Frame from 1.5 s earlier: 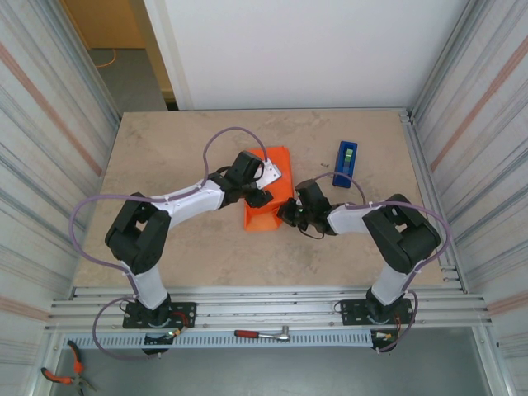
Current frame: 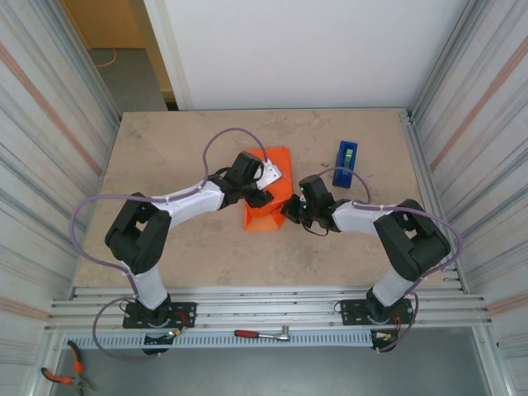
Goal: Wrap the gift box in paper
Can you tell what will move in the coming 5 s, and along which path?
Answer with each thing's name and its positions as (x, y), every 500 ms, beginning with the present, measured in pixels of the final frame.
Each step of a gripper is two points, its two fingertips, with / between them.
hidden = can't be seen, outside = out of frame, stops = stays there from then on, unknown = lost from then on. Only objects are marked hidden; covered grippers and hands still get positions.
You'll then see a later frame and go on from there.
robot's left gripper: (259, 180)/(269, 195) (259, 180)/(269, 195) (258, 180)/(269, 195) (239, 169)/(257, 184) (234, 190)/(254, 202) (232, 205)/(253, 213) (230, 208)/(250, 214) (229, 205)/(250, 211) (220, 209)/(243, 213) (225, 214)/(242, 215) (233, 218)/(246, 219)
robot's right gripper: (282, 211)/(283, 211) (280, 220)/(280, 220) (283, 220)/(283, 220) (294, 219)/(294, 219) (281, 214)/(281, 214) (276, 218)/(276, 218) (273, 220)/(273, 221) (283, 218)/(284, 218) (281, 215)/(282, 216) (279, 219)/(279, 220) (276, 220)/(277, 220)

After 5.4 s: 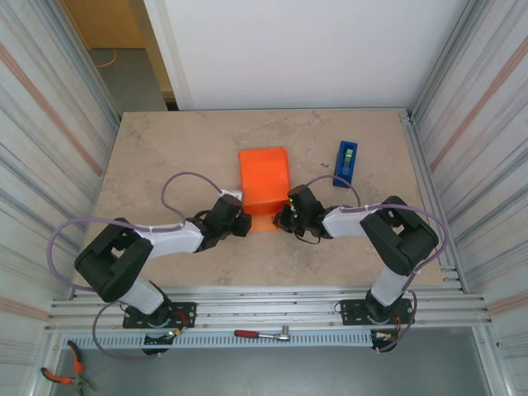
robot's left gripper: (239, 218)/(248, 219) (243, 219)/(244, 219) (234, 213)/(250, 216) (223, 213)/(227, 213) (228, 222)/(229, 222) (237, 220)/(238, 220) (245, 217)/(246, 217) (251, 211)/(251, 211) (255, 210)/(255, 210) (260, 209)/(260, 209) (258, 207)/(262, 208)

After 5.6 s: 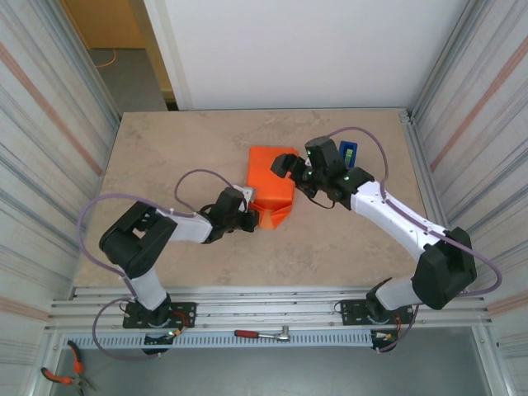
robot's left gripper: (258, 216)/(258, 216) (263, 210)/(264, 210) (269, 213)/(269, 213) (270, 218)/(270, 218) (264, 210)/(264, 210) (261, 209)/(262, 209) (234, 171)/(250, 172) (244, 171)/(258, 171) (249, 194)/(261, 194) (234, 186)/(250, 186) (229, 192)/(245, 192)
robot's right gripper: (275, 167)/(295, 181) (272, 140)/(291, 157) (262, 137)/(280, 155) (262, 132)/(277, 150) (263, 139)/(278, 156) (286, 160)/(302, 176) (298, 168)/(312, 185) (286, 165)/(299, 180) (280, 176)/(293, 188) (290, 178)/(302, 185) (287, 198)/(287, 198)

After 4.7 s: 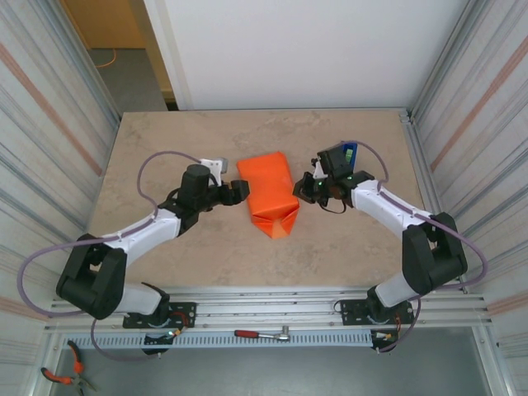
robot's left gripper: (232, 185)/(248, 185) (228, 192)/(245, 192) (227, 192)/(244, 193) (230, 206)/(246, 208) (247, 227)/(252, 228) (257, 221)/(262, 222) (254, 215)/(262, 218) (229, 202)/(252, 208) (215, 200)/(242, 204) (211, 203)/(238, 207) (212, 203)/(239, 207)
robot's right gripper: (294, 192)/(294, 193) (287, 197)/(287, 197) (288, 200)/(288, 200) (297, 209)/(297, 209) (295, 225)/(295, 225) (287, 220)/(288, 220) (291, 221)/(292, 222) (289, 230)/(303, 235) (289, 233)/(301, 237) (286, 231)/(294, 233) (285, 231)/(291, 233)

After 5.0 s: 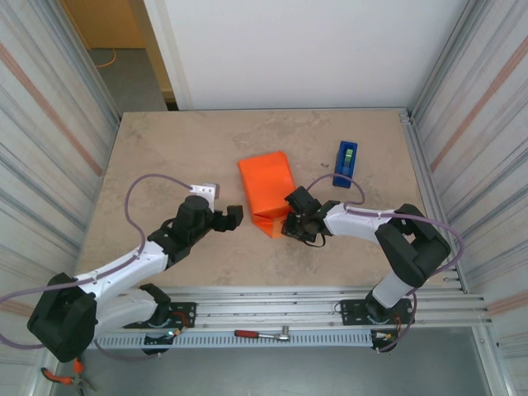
robot's left gripper: (212, 203)/(239, 207) (212, 206)/(239, 209) (227, 228)/(238, 230) (251, 247)/(257, 250) (270, 237)/(274, 240) (266, 228)/(270, 230) (265, 224)/(269, 226) (264, 222)/(268, 224) (245, 197)/(262, 207) (242, 196)/(259, 214) (252, 194)/(264, 218)
robot's right gripper: (285, 231)/(291, 233) (286, 232)/(287, 232) (284, 226)/(284, 227) (281, 225)/(281, 225) (280, 225)/(280, 225) (288, 215)/(294, 219) (286, 231)/(287, 232) (276, 227)/(276, 227) (276, 220)/(276, 220) stops

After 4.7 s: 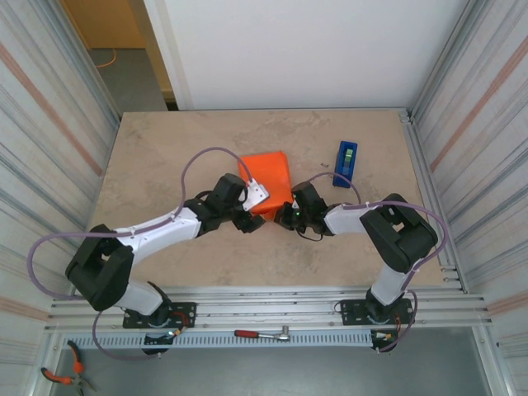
robot's left gripper: (246, 195)/(261, 217) (253, 195)/(264, 219) (254, 194)/(264, 217) (258, 195)/(264, 209) stops
robot's right gripper: (275, 218)/(275, 218) (275, 217)/(275, 217) (274, 216)/(275, 216) (276, 215)/(276, 215) (307, 199)/(307, 200) (359, 165)/(363, 173) (340, 178)/(342, 182) (341, 174)/(345, 180) (349, 160)/(354, 166) (346, 163)/(350, 169) (346, 165)/(348, 167)

